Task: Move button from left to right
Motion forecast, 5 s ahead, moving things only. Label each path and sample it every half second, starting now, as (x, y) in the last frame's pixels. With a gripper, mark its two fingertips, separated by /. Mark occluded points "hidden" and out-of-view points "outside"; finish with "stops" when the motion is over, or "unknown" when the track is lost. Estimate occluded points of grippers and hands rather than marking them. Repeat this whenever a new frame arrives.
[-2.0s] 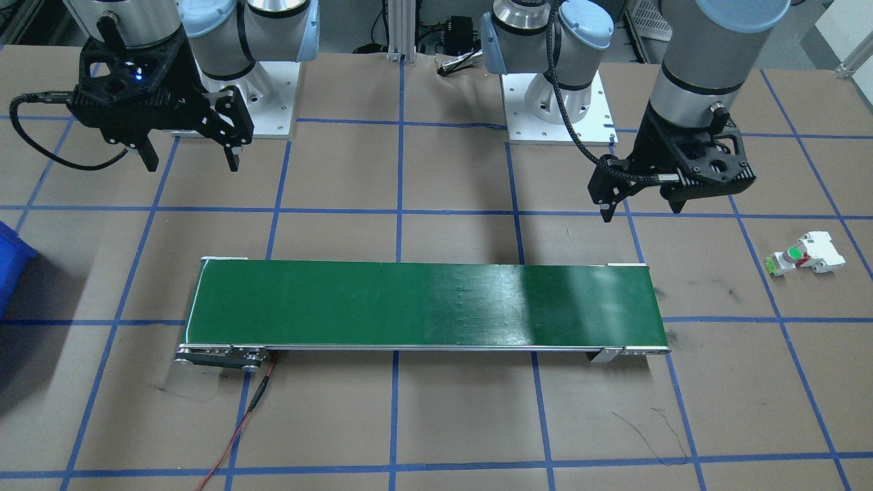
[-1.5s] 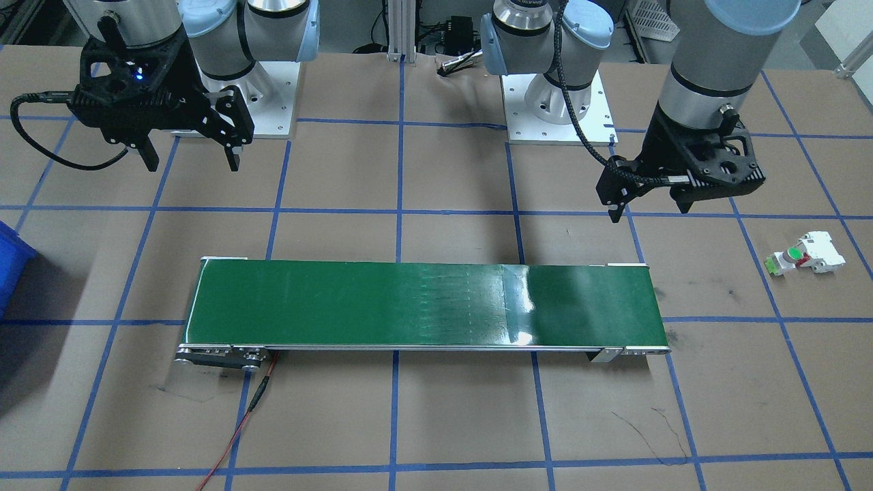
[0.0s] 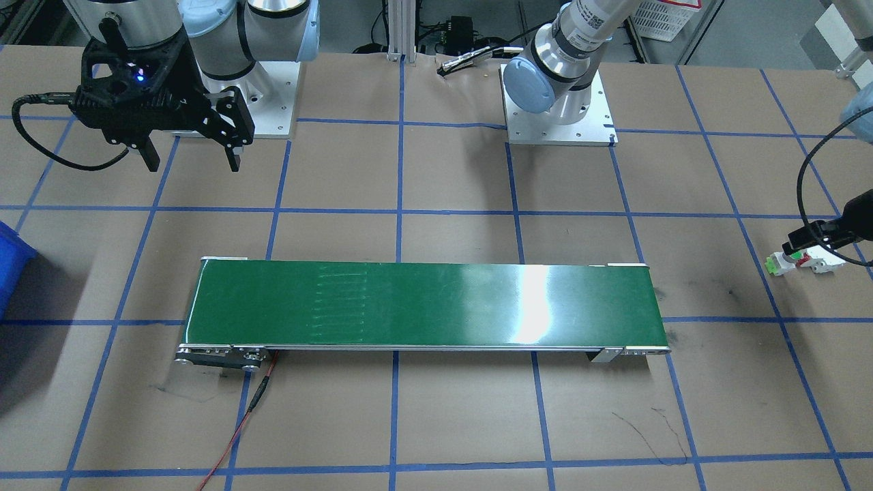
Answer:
green and white push button: (782, 262) (782, 262) (782, 262) (782, 262) (782, 262) (782, 262) (783, 260) (785, 256) (787, 253) (752, 265) (709, 281)
robot's left gripper: (831, 247)/(788, 252) (812, 260)/(772, 264) (806, 258)/(767, 263) (806, 254)/(767, 259) (808, 258)/(768, 263) (800, 257)/(764, 263) (783, 256)/(761, 260) (772, 258)/(772, 258) (780, 251)/(780, 251) (783, 246)/(783, 246) (722, 271)/(722, 271)

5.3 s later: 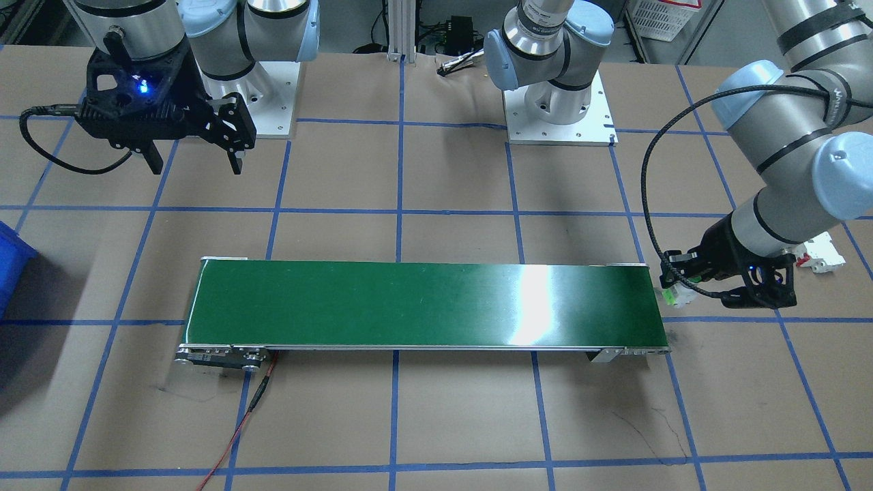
green and white push button: (679, 292) (655, 296) (632, 298) (607, 298) (583, 297) (548, 296) (510, 296) (472, 296) (433, 296) (395, 296) (359, 297)
robot's left gripper: (674, 284)/(674, 284) (643, 289)/(643, 289) (663, 291)/(620, 291) (651, 277)/(603, 279) (630, 222)/(576, 230) (650, 208)/(592, 217) (657, 214)/(600, 224) stops
robot's right gripper: (237, 171)/(163, 171) (237, 171)/(163, 171) (237, 171)/(163, 171) (237, 171)/(164, 171) (238, 171)/(165, 171) (250, 172)/(179, 175) (284, 201)/(217, 210) (344, 253)/(285, 257) (387, 284)/(333, 281) (400, 292)/(349, 287) (378, 298)/(355, 294)

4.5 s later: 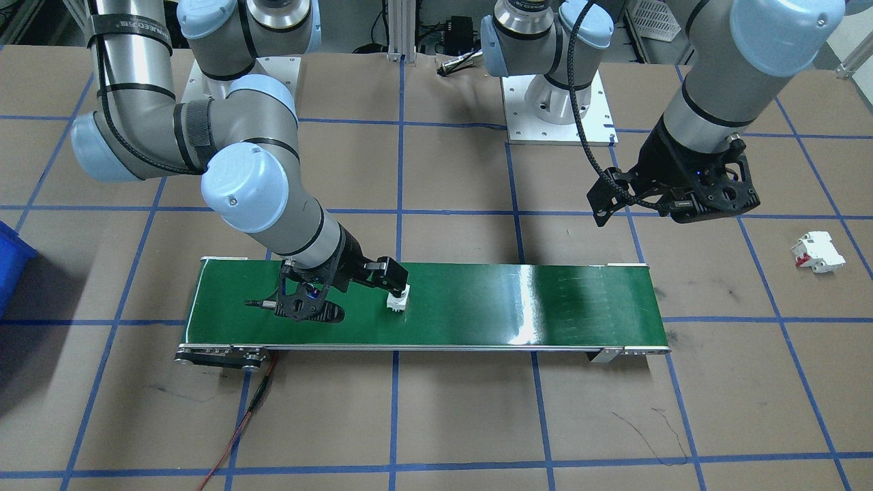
green and white push button: (397, 296) (361, 297) (340, 299) (329, 301) (202, 299) hidden hidden hidden hidden hidden hidden
robot's right gripper: (399, 292)/(348, 287) (382, 297)/(354, 293) (345, 296)/(345, 296) (334, 300)/(334, 300) (241, 308)/(241, 308) (38, 271)/(38, 271) outside outside outside outside outside

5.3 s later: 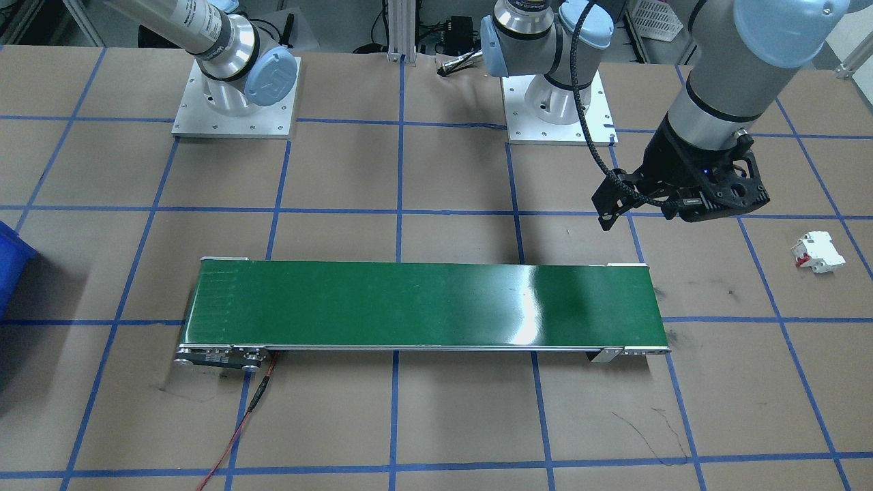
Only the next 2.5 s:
robot's right gripper: outside outside outside outside (172, 218)/(86, 224) (249, 208)/(168, 215)

